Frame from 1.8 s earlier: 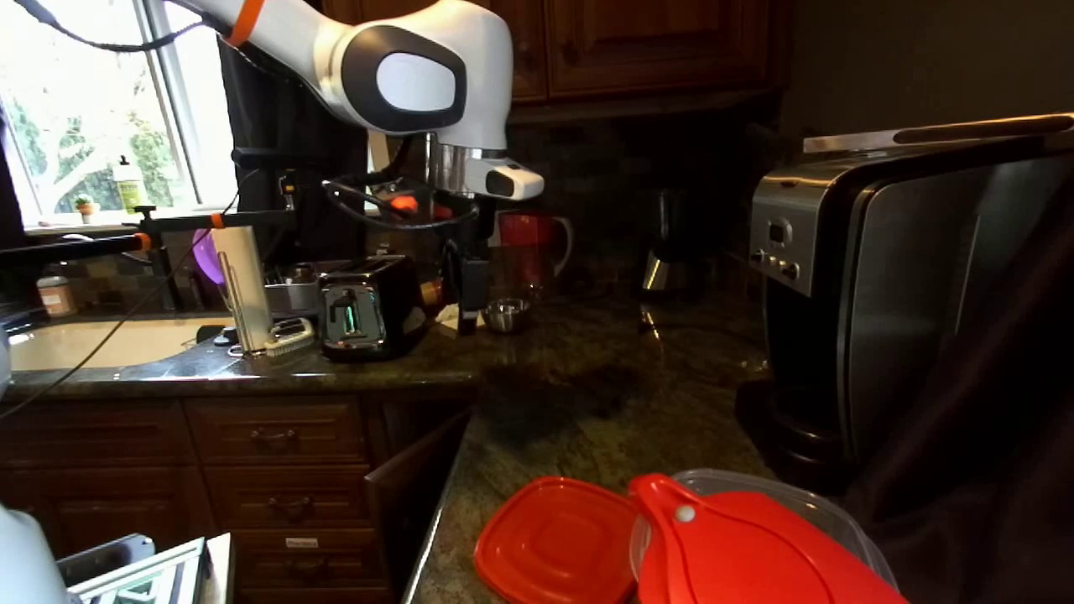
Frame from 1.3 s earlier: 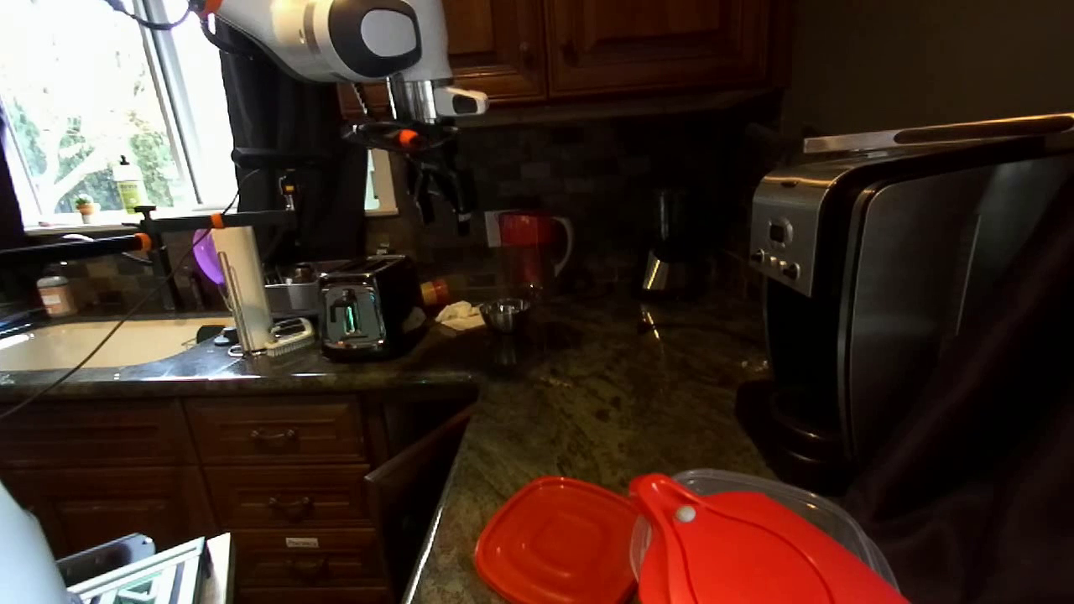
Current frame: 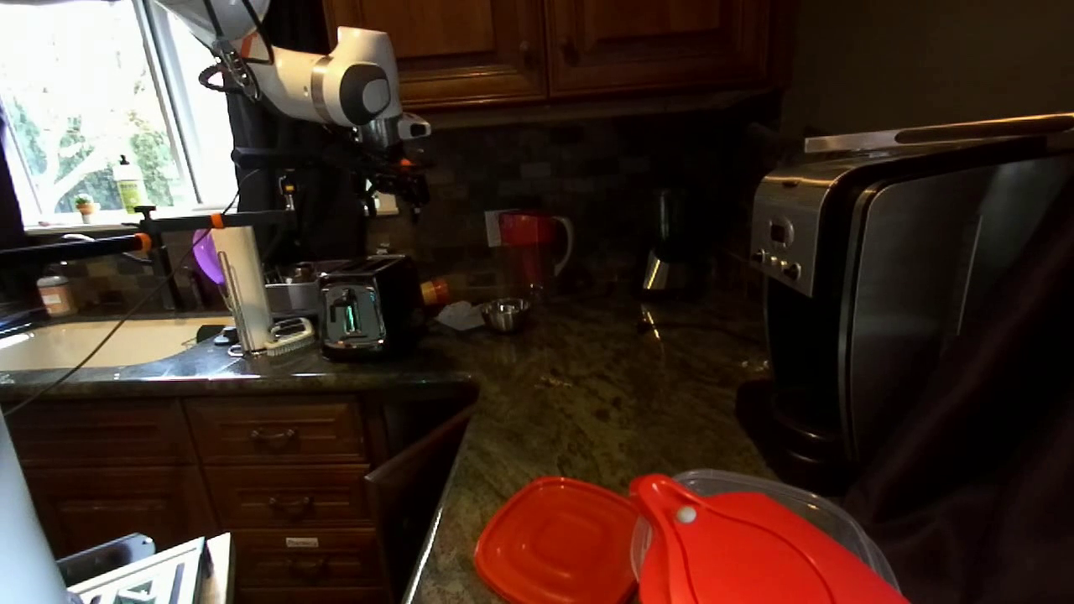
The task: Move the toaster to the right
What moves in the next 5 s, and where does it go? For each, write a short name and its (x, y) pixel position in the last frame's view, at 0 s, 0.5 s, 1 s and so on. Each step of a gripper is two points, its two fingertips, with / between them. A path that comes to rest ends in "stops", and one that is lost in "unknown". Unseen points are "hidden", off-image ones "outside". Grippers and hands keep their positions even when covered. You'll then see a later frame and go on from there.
gripper: (417, 220)/(377, 215) (403, 231)/(362, 227) (392, 233)/(351, 230) (400, 239)/(360, 236) (427, 252)/(387, 250) (422, 261)/(383, 258) (427, 257)/(389, 250) (422, 266)/(385, 256) (410, 278)/(374, 264) (412, 289)/(377, 272) (409, 288)/(385, 276)

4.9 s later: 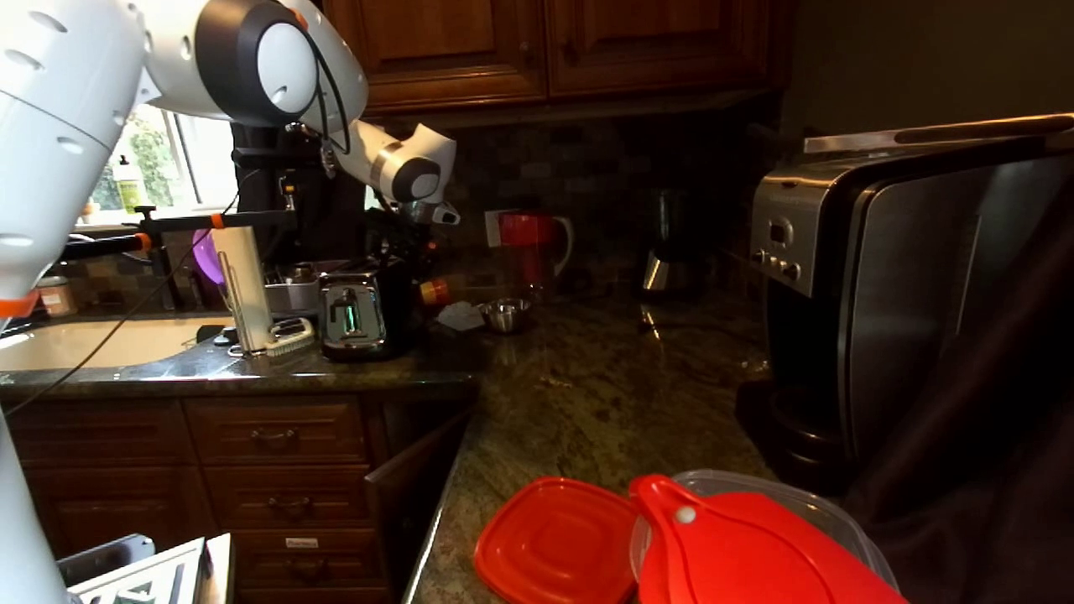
black and chrome toaster: (371, 307) (372, 305) (391, 297) (400, 300) (431, 287) (462, 274) (497, 261) (547, 252) (599, 250) (635, 274) (642, 301)
crumpled white cloth: (460, 315) (460, 315) (460, 315) (463, 315) (469, 315) (476, 315) (482, 315) stops
gripper: (409, 288)/(383, 276) (413, 288)/(392, 279) (427, 276)/(407, 268) (436, 273)/(415, 267) (479, 261)/(459, 256) (510, 203)/(491, 201) (527, 237)/(509, 234) (571, 217)/(555, 213) (610, 220)/(598, 216) (640, 250)/(632, 240) (643, 288)/(637, 275)

